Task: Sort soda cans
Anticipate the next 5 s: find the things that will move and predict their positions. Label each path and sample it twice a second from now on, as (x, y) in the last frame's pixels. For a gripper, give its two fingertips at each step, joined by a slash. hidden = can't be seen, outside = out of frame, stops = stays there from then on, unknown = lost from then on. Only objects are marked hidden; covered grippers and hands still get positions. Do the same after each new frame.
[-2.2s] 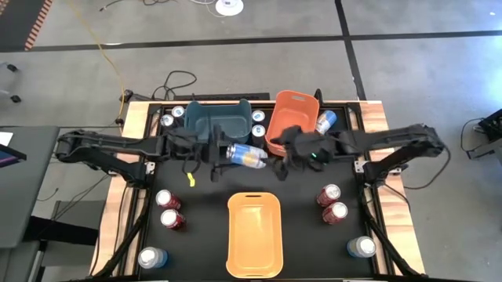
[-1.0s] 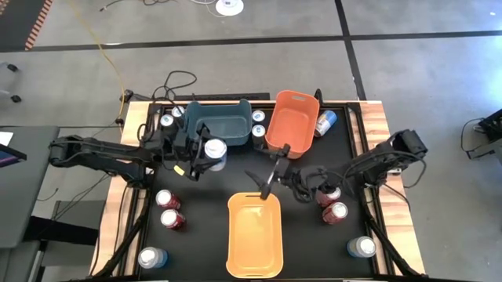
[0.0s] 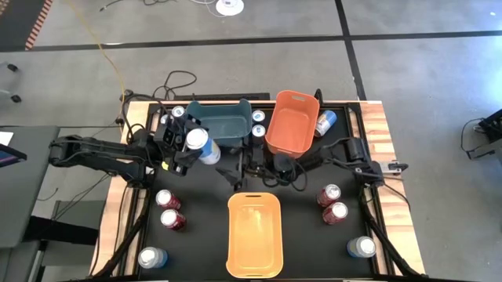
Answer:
blue and white soda can: (203, 146) (203, 146) (203, 148) (218, 150) (238, 151) (243, 158) (237, 164) stops
left gripper: (202, 153)/(210, 134) (202, 153)/(210, 134) (202, 156)/(209, 138) (212, 160)/(216, 140) (224, 164)/(225, 142) (234, 166)/(237, 147) (233, 172)/(237, 154) (231, 172)/(236, 154) (233, 171)/(237, 153) (237, 171)/(238, 150) (236, 173)/(237, 152)
right gripper: (214, 168)/(221, 147) (204, 165)/(209, 146) (200, 165)/(204, 148) (217, 164)/(222, 147) (239, 163)/(246, 146) (245, 168)/(251, 151) (241, 173)/(247, 156) (240, 172)/(245, 155) (242, 172)/(247, 155) (250, 173)/(254, 153) (253, 176)/(258, 153)

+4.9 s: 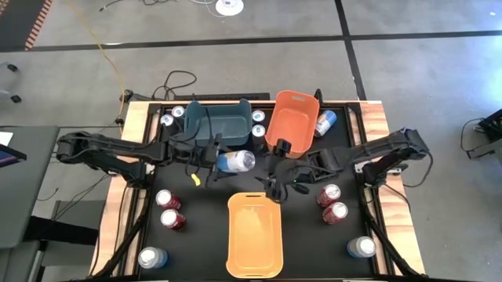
blue and white soda can: (236, 161) (233, 161) (232, 159) (241, 156) (248, 191) (248, 203) (247, 206) (246, 209) stops
left gripper: (237, 173)/(238, 152) (235, 173)/(235, 152) (234, 172)/(234, 150) (231, 178)/(233, 148) (221, 169)/(223, 144) (218, 166)/(220, 142) (218, 165)/(218, 142) (217, 164)/(217, 142) (217, 163)/(216, 143) stops
right gripper: (254, 178)/(260, 154) (246, 171)/(247, 149) (238, 169)/(237, 148) (244, 166)/(243, 146) (251, 200)/(249, 181) (251, 212)/(249, 193) (250, 215)/(248, 196) (248, 219)/(246, 200) (250, 217)/(250, 195) (266, 199)/(269, 176) (286, 158)/(290, 138)

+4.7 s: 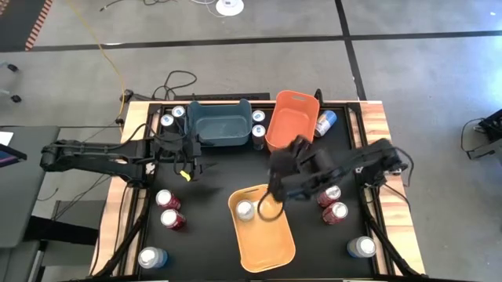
blue and white soda can: (324, 123) (324, 123) (324, 123) (325, 124) (327, 126) (327, 129) (328, 133) (332, 140) (331, 145) (318, 144) (315, 145)
right gripper: (276, 188)/(280, 165) (292, 139)/(297, 120) (314, 116)/(331, 115) (320, 117)/(340, 124) (319, 119)/(340, 127) (318, 123)/(338, 131) (319, 127)/(338, 135) (323, 136)/(343, 141) (322, 141)/(341, 143) (310, 142)/(328, 143) (306, 146)/(324, 146)

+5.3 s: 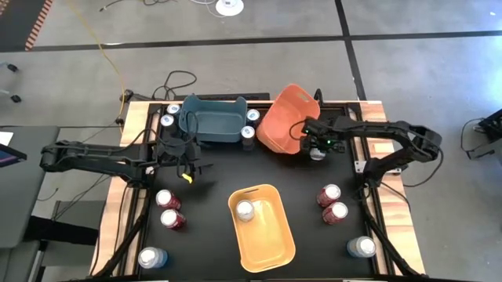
blue and white soda can: (317, 146) (319, 146) (323, 149) (315, 149) (289, 159) (263, 170) (242, 179) (241, 180) (239, 182) (238, 181) (239, 176)
left gripper: (213, 164)/(211, 146) (213, 164)/(211, 146) (213, 164)/(211, 146) (217, 161)/(214, 142) (221, 166)/(220, 144) (227, 176)/(230, 152) (232, 184)/(238, 159) (231, 186)/(238, 164) (230, 188)/(239, 169) (230, 188)/(239, 170) (230, 184)/(238, 165)
right gripper: (308, 146)/(326, 146) (310, 146)/(328, 146) (315, 148)/(333, 148) (309, 157)/(317, 144) (285, 168)/(294, 153) (262, 180)/(271, 164) (244, 189)/(252, 173) (242, 191)/(250, 174) (241, 192)/(249, 176) (240, 192)/(247, 175) (253, 177)/(261, 161)

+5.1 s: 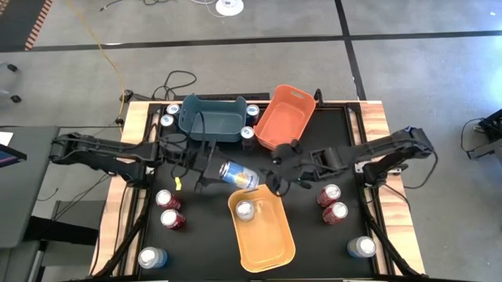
blue and white soda can: (239, 175) (240, 175) (241, 174) (242, 161) (241, 158) (241, 160) (241, 160) (240, 160) (240, 159) (246, 162) (261, 169)
left gripper: (231, 183)/(238, 164) (231, 183)/(239, 164) (232, 182)/(239, 163) (234, 169)/(238, 149) (231, 167)/(237, 146) (231, 168)/(237, 147) (231, 168)/(238, 148) (230, 168)/(237, 148) (230, 168)/(236, 147) (230, 168)/(235, 148) (231, 171)/(233, 150)
right gripper: (256, 174)/(264, 157) (266, 183)/(274, 163) (267, 185)/(271, 164) (264, 175)/(277, 158) (253, 178)/(268, 158) (254, 180)/(269, 159) (254, 182)/(268, 159) (252, 179)/(263, 156) (249, 176)/(259, 154) (253, 176)/(260, 154) (267, 181)/(270, 159)

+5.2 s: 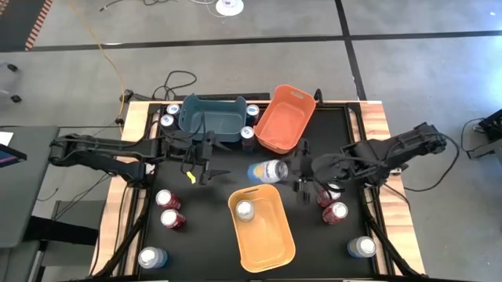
blue and white soda can: (267, 172) (268, 190) (265, 204) stops
right gripper: (272, 183)/(275, 161) (273, 199)/(271, 180) (267, 213)/(265, 194) (265, 215)/(263, 196) (267, 215)/(265, 194) (296, 225)/(293, 200) (336, 247)/(335, 222) (347, 253)/(346, 224) (352, 254)/(350, 229) (353, 255)/(353, 231) (354, 255)/(355, 234)

